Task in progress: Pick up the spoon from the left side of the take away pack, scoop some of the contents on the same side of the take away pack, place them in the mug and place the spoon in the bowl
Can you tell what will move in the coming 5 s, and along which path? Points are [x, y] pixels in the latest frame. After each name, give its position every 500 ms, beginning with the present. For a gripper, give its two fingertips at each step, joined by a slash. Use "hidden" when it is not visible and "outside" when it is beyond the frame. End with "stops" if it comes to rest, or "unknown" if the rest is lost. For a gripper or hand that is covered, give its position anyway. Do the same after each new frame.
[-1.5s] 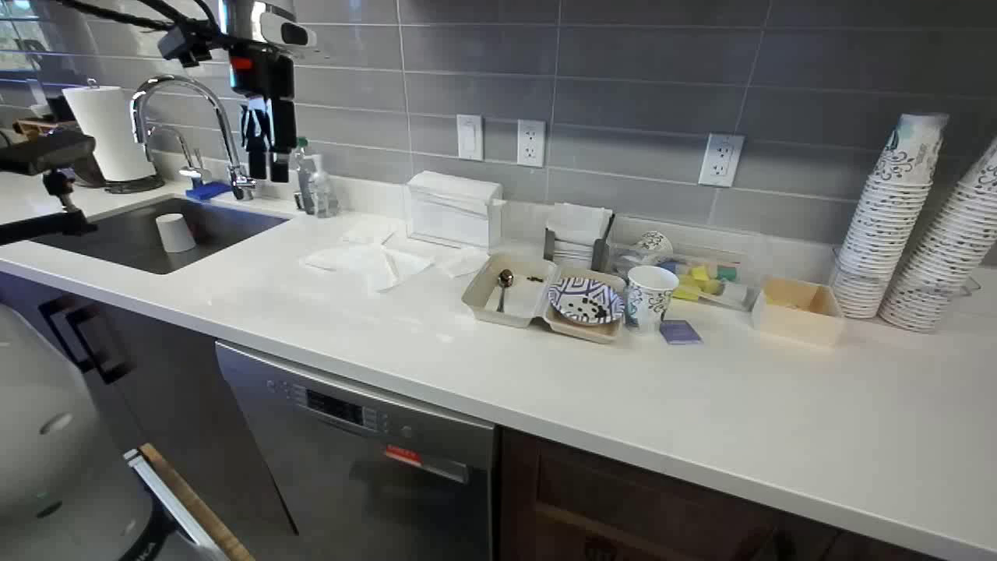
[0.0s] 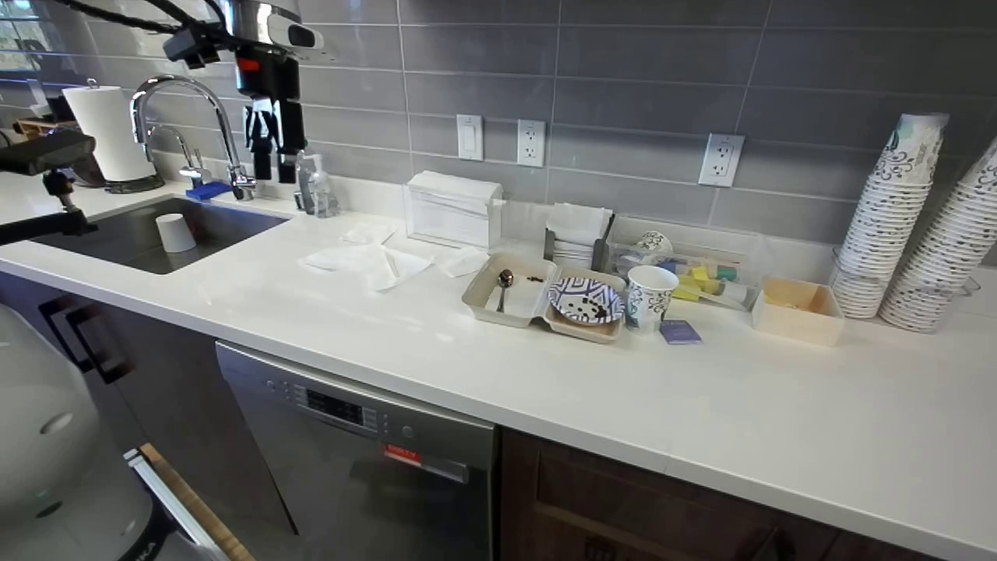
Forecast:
gripper: [289, 183]/[267, 181] [370, 193]/[338, 187] [446, 229]/[407, 225] [488, 256]/[446, 252] [503, 266]/[462, 262] [502, 264]/[461, 259] [525, 263]/[485, 260] [528, 268]/[489, 265] [528, 263]/[488, 260] [526, 263]/[486, 261] [519, 255]/[479, 256]

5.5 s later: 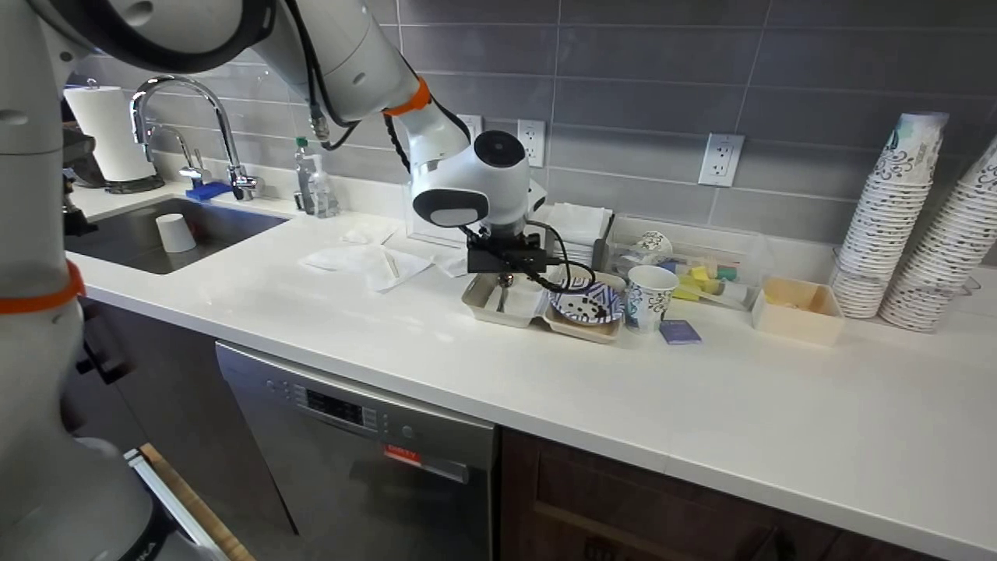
metal spoon: [503, 287] [503, 287] [503, 287] [503, 287] [505, 288] [512, 282] [514, 271] stops
gripper: [520, 264]/[488, 265] [515, 278]/[495, 277] [510, 286]/[493, 286] [506, 293]/[496, 292] [503, 293]/[499, 293] [514, 288]/[510, 288] [515, 281]/[511, 281] stops

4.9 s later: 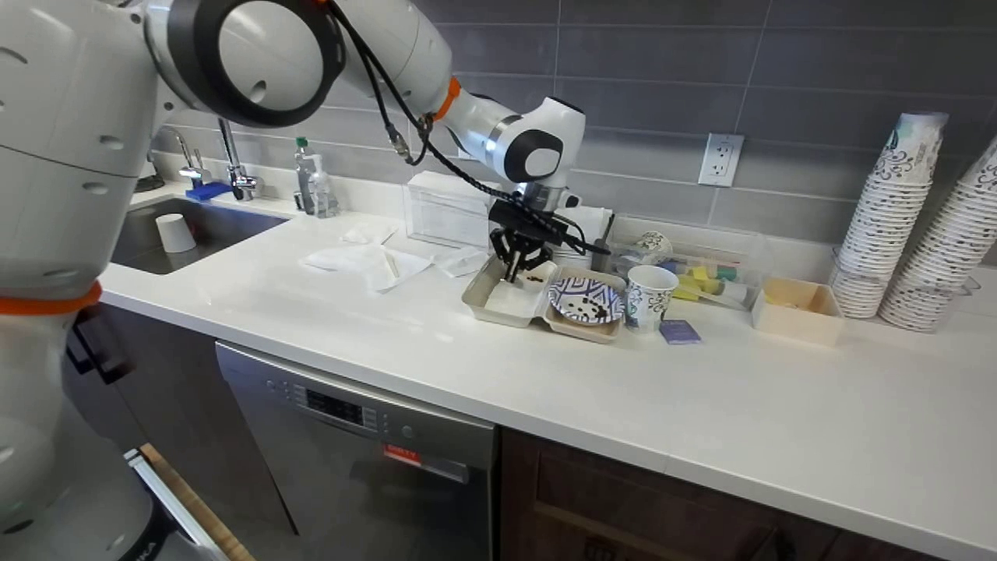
metal spoon: [513, 270] [519, 270] [522, 271] [527, 272] [532, 272] [536, 273] [541, 274] stops
gripper: [512, 282]/[509, 280] [519, 280]/[515, 279] [520, 279]/[517, 278] [524, 278]/[521, 277] [529, 279]/[527, 277] [534, 282]/[531, 280] [538, 285]/[535, 283] stops

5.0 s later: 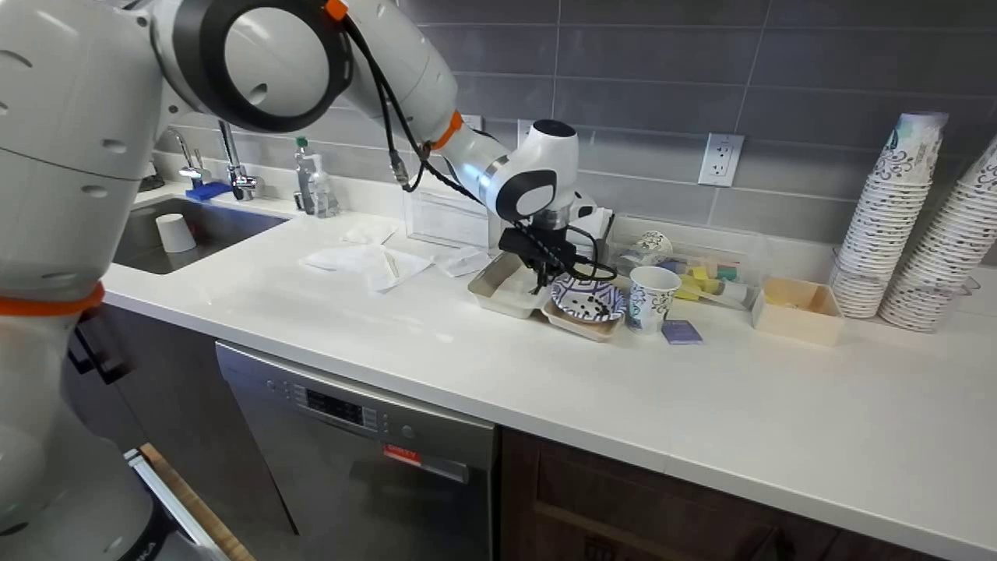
metal spoon: [545, 277] [549, 268] [562, 265] [592, 259] [629, 256] [652, 261] stops
gripper: [545, 285]/[542, 284] [545, 270]/[542, 270] [560, 270]/[556, 269] [588, 260]/[585, 260] [628, 256]/[623, 256] [651, 265]/[647, 266] [657, 267]/[653, 267] [655, 258]/[651, 260] [660, 251]/[656, 253] [650, 250]/[647, 253] [650, 248]/[647, 252]

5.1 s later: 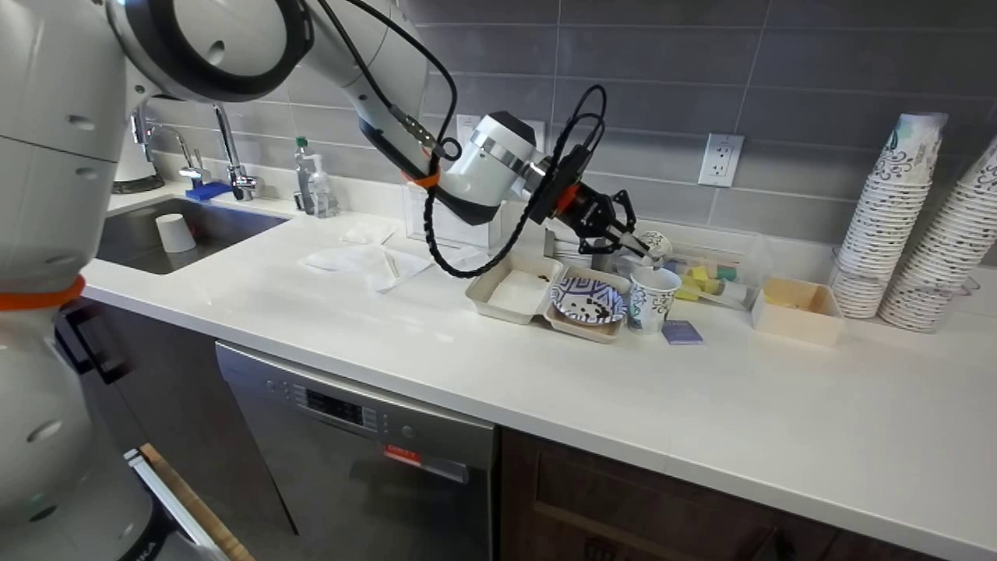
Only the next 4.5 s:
metal spoon: [650, 260] [646, 233] [596, 235] [559, 274] [558, 281] [562, 275] [568, 287] [570, 296] stops
gripper: [648, 248]/[645, 252] [646, 224]/[643, 228] [597, 226]/[593, 229] [558, 273]/[554, 274] [559, 282]/[556, 281] [566, 272]/[563, 270] [573, 287]/[569, 286] [571, 300]/[568, 299] [576, 306]/[568, 302] [593, 279]/[560, 269]

